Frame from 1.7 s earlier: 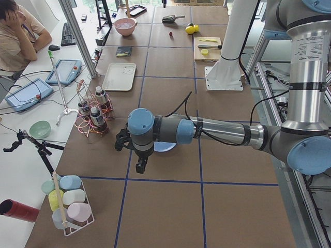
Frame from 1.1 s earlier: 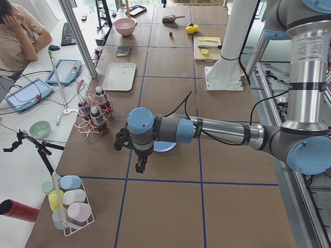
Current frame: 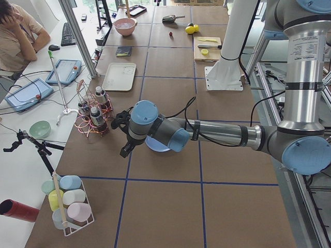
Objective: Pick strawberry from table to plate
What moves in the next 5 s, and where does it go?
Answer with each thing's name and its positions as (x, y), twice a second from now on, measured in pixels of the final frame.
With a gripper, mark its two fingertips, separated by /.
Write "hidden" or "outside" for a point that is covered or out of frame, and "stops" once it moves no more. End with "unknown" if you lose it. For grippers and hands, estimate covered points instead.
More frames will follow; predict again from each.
blue plate: (161, 137) (161, 137) (161, 137) (161, 137) (161, 131) (160, 110) (159, 89) (159, 73) (162, 74) (165, 75) (165, 75)
left gripper: (123, 157)/(126, 152) (130, 156)/(133, 151) (137, 155)/(139, 150) (148, 157)/(150, 152) (157, 152)/(158, 147) (158, 127)/(159, 124) (159, 103)/(160, 100) (161, 84)/(161, 82) (162, 85)/(163, 83) (164, 86)/(164, 83) (151, 107)/(153, 103)

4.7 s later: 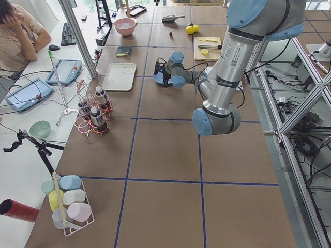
red strawberry: (171, 34) (171, 34) (171, 34) (171, 34) (171, 34) (171, 34) (171, 34) (168, 41) (164, 51) (160, 60) (162, 69)
left gripper: (164, 87)/(165, 84) (144, 118)/(146, 114) (124, 149)/(127, 144) (117, 170)/(120, 165) (126, 179)/(129, 174) (133, 187)/(136, 181) (133, 187)/(136, 180) (133, 185)/(135, 179) (132, 184)/(135, 177) stops
right gripper: (157, 6)/(157, 5) (156, 9)/(157, 8) (156, 12)/(156, 11) (158, 18)/(159, 16) (165, 27)/(165, 25) (170, 34)/(171, 32) (171, 35)/(171, 33) (168, 43)/(168, 41) (164, 52)/(164, 50) (160, 62)/(160, 60) (161, 71)/(162, 69)

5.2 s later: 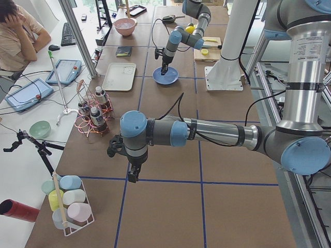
right gripper: (162, 75)/(163, 73) (164, 76)/(165, 74) (165, 77)/(166, 75) (157, 64)/(158, 62) (146, 46)/(146, 44) (144, 31)/(145, 29) (154, 19)/(155, 18) (162, 10)/(163, 8) (163, 9)/(163, 7) stops

